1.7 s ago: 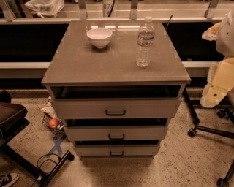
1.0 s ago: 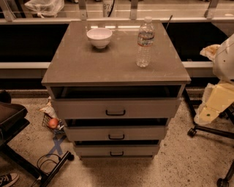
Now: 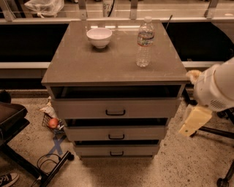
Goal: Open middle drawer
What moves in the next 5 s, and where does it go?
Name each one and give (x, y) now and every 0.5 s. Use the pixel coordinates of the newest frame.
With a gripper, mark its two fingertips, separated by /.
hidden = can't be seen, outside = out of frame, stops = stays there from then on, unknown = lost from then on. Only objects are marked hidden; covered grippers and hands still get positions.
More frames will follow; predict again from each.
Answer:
gripper: (188, 74)/(182, 133) (172, 94)/(162, 145) (163, 103)/(150, 147) (160, 110)/(148, 153) (154, 117)/(144, 159) (147, 123)/(141, 164) (143, 123)/(138, 162) (140, 121)/(135, 158) (140, 120)/(135, 155) (140, 121)/(135, 152) (140, 126)/(138, 144)

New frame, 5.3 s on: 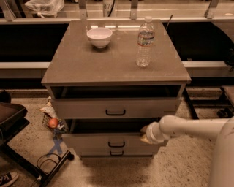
gripper: (141, 130)/(141, 139) (143, 138)/(142, 143) (144, 137)/(143, 142) (144, 136)/(143, 141) (144, 137)/(143, 141) (145, 133)/(143, 145) (148, 123)/(143, 158) (148, 122)/(143, 160) (145, 124)/(141, 161) (144, 126)/(141, 160) (142, 131)/(139, 153)

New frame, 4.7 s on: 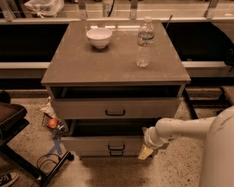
grey drawer with black handle: (116, 138) (116, 138) (116, 139) (116, 140) (116, 140) (116, 141) (116, 141) (116, 141) (116, 142) stops
gripper: (143, 128)/(140, 159) (142, 132)/(139, 151) (141, 134)/(139, 147) (141, 136)/(140, 146) (141, 137)/(140, 146) (141, 138)/(140, 147) (141, 138)/(140, 147) (141, 139)/(140, 148) (141, 142)/(140, 150) (141, 144)/(140, 152) (141, 144)/(140, 153)

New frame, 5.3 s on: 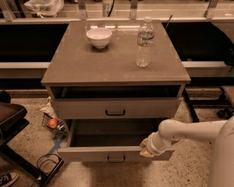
grey drawer with black handle: (116, 144) (116, 145) (116, 145) (116, 145) (116, 145) (116, 145) (116, 145) (116, 147) (116, 153) (116, 157) (116, 157)
gripper: (141, 145)/(140, 154) (140, 147)/(140, 155) (140, 148)/(140, 156) (140, 148)/(140, 157) (142, 143)/(141, 166) (143, 137)/(141, 173) (143, 140)/(140, 171) (144, 151)/(142, 170) (147, 167)/(147, 175) (148, 172)/(148, 180) (148, 172)/(148, 181)

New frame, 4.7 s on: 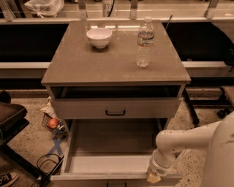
gripper: (148, 172)/(148, 180) (148, 172)/(148, 181) (149, 168)/(149, 184) (151, 163)/(151, 185) (153, 161)/(154, 180) (156, 156)/(158, 168) (158, 152)/(159, 158) (158, 152)/(158, 157) (154, 154)/(154, 159) (152, 160)/(153, 165) (150, 167)/(152, 171)

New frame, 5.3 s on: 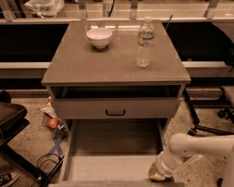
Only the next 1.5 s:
gripper: (149, 174)/(150, 178) (149, 175)/(150, 180) (149, 171)/(150, 181) (148, 166)/(150, 181)

